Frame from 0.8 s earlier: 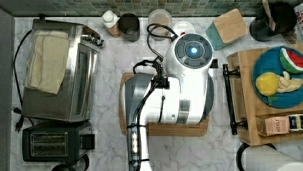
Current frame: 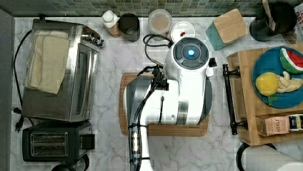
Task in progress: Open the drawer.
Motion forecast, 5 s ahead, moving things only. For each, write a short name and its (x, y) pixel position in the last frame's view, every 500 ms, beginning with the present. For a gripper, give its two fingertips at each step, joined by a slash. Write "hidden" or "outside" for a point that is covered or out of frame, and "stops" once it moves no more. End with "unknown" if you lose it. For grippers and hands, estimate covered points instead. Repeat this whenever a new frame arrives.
gripper: (184, 90)/(164, 78) (196, 96)/(173, 95) (205, 94)/(183, 99) (224, 92)/(202, 96) (233, 95)/(211, 99) (235, 90)/(214, 94) (232, 94)/(211, 98) (238, 85)/(217, 89) (236, 96)/(216, 99) (233, 99)/(214, 102) (227, 101)/(208, 105)

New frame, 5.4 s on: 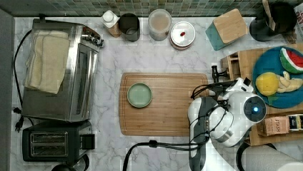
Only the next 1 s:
wooden drawer with black handle: (259, 97) (245, 99) (225, 101)
gripper: (224, 97)/(205, 99) (210, 98)/(191, 99) (185, 101)/(166, 102)

